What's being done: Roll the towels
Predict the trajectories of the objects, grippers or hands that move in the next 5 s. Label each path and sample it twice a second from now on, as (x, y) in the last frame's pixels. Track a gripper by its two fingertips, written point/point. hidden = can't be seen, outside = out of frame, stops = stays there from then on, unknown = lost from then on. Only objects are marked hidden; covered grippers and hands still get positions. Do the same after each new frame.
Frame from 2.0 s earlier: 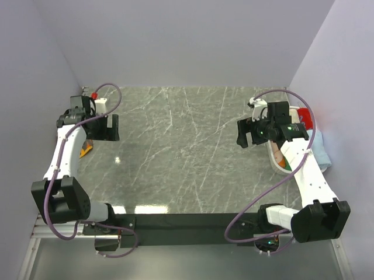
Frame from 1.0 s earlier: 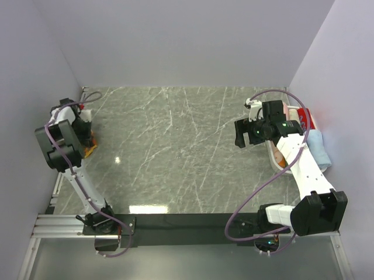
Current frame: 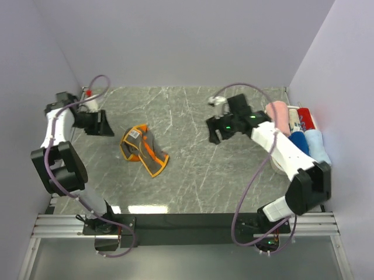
gray and orange giraffe towel: (143, 151) (143, 151) (143, 151) (143, 151) (152, 150) (166, 152) (175, 156) (175, 156) (176, 157) (179, 155) (186, 144)
robot's left gripper: (108, 134)/(115, 134) (95, 138)/(105, 135) (92, 138)/(102, 135) (92, 137)/(102, 135) (100, 133)/(106, 133) (123, 135)/(126, 136) (133, 141)/(137, 142) (126, 141)/(133, 141) (134, 149)/(142, 148) (144, 157)/(146, 156) (137, 138)/(137, 138)
robot's right gripper: (209, 140)/(220, 133) (148, 157)/(152, 150) (149, 172)/(153, 166) (154, 174)/(154, 174) (183, 137)/(183, 137) (202, 159)/(202, 159) (211, 160)/(216, 157) (175, 151)/(180, 147) (170, 163)/(175, 158) (177, 162)/(177, 162) (197, 142)/(197, 142)

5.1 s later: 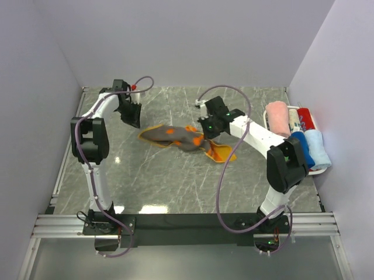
gray and orange giraffe towel: (188, 141) (200, 145) (200, 146) (200, 146) (200, 146) (193, 141) (183, 125) (179, 138) (177, 149) (176, 140) (176, 138)
robot's left gripper: (137, 127)/(140, 127) (132, 135)/(140, 135) (148, 125)/(154, 126) (153, 125)/(153, 125) (152, 126)/(152, 126) (132, 115)/(132, 115) (116, 94)/(116, 94) (108, 127)/(108, 127) (117, 129)/(117, 129) (125, 118)/(125, 118) (118, 117)/(122, 118)
robot's right gripper: (205, 138)/(205, 138) (207, 152)/(207, 152) (209, 153)/(209, 153) (209, 152)/(212, 151) (211, 152)/(211, 152) (228, 128)/(228, 128) (243, 109)/(243, 109) (251, 132)/(251, 132) (230, 125)/(230, 125) (223, 115)/(225, 115) (227, 114)/(232, 113)

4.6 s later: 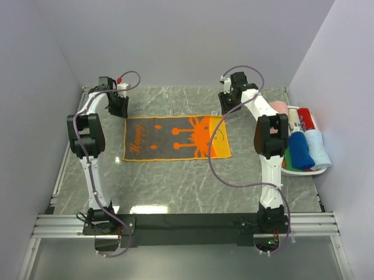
gray and orange giraffe towel: (176, 138) (176, 138) (176, 138) (176, 138) (176, 138) (174, 141) (172, 145) stops
robot's left gripper: (123, 116)/(127, 117) (119, 122)/(122, 123) (126, 152)/(126, 152) (125, 152)/(125, 152) (127, 157)/(127, 157) (122, 161)/(122, 161) (117, 159)/(123, 161) (113, 119)/(119, 119) stops
robot's right gripper: (222, 114)/(228, 112) (228, 120)/(233, 118) (225, 151)/(225, 151) (225, 151)/(225, 151) (228, 154)/(228, 154) (228, 157)/(228, 157) (220, 167)/(231, 161) (220, 123)/(227, 121) (218, 123)/(224, 120) (222, 125)/(227, 123) (221, 127)/(225, 126)

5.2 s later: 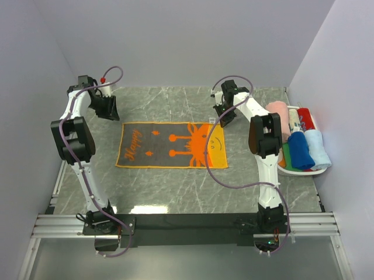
gray and orange giraffe towel: (172, 145) (172, 145) (172, 145) (172, 145) (173, 145) (176, 142) (176, 143) (175, 151) stops
robot's left gripper: (114, 119)/(119, 119) (114, 115)/(119, 115) (121, 121)/(126, 121) (123, 124)/(128, 125) (125, 124)/(126, 124) (127, 122)/(127, 122) (122, 121)/(122, 121) (117, 148)/(117, 148) (118, 157)/(118, 157) (117, 155)/(117, 155) (117, 160)/(117, 160)
robot's right gripper: (222, 126)/(222, 126) (223, 126)/(223, 126) (223, 125)/(223, 125) (223, 125)/(223, 125) (224, 125)/(224, 125) (227, 119)/(227, 119) (230, 123)/(230, 123) (231, 149)/(231, 149) (230, 154)/(230, 154) (231, 151)/(231, 151) (231, 159)/(231, 159)

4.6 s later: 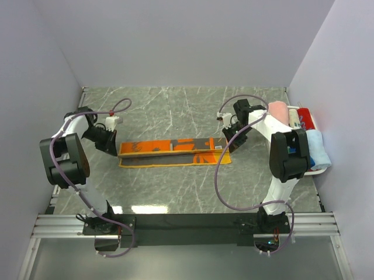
gray and orange giraffe towel: (175, 152) (174, 154) (174, 155) (174, 155) (174, 155) (174, 153) (176, 148) (176, 148) (176, 148) (179, 147) (188, 146)
robot's left gripper: (117, 155)/(117, 155) (117, 161)/(117, 161) (117, 162)/(117, 162) (116, 159)/(117, 160) (116, 147)/(119, 148) (128, 146)/(128, 146) (126, 143)/(126, 143) (122, 132)/(126, 132) stops
robot's right gripper: (231, 152)/(231, 152) (230, 160)/(230, 160) (230, 161)/(230, 161) (228, 162)/(230, 160) (223, 147)/(226, 145) (219, 145)/(220, 145) (221, 133)/(222, 133) (228, 127)/(232, 127) (225, 141)/(229, 141) (224, 143)/(224, 143) (237, 137)/(237, 137)

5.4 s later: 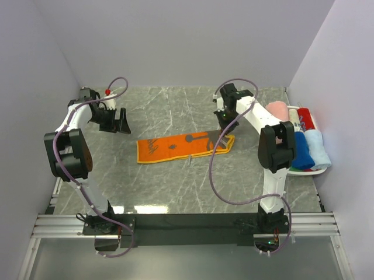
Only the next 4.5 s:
gray and orange giraffe towel: (185, 146) (178, 148) (177, 148) (177, 147) (176, 147) (176, 146) (175, 146) stops
robot's left gripper: (117, 132)/(131, 132) (116, 131)/(130, 132) (115, 132)/(129, 133) (116, 134)/(130, 134) (141, 141)/(141, 141) (146, 151)/(146, 151) (150, 116)/(153, 117) (149, 122)/(149, 122) (154, 129)/(154, 129) (163, 119)/(165, 120)
robot's right gripper: (223, 136)/(223, 136) (205, 141)/(205, 141) (200, 141)/(200, 141) (194, 145)/(198, 144) (204, 131)/(206, 130) (210, 136)/(211, 136) (198, 167)/(199, 166) (199, 155)/(200, 155) (195, 165)/(196, 165) (182, 178)/(186, 177)

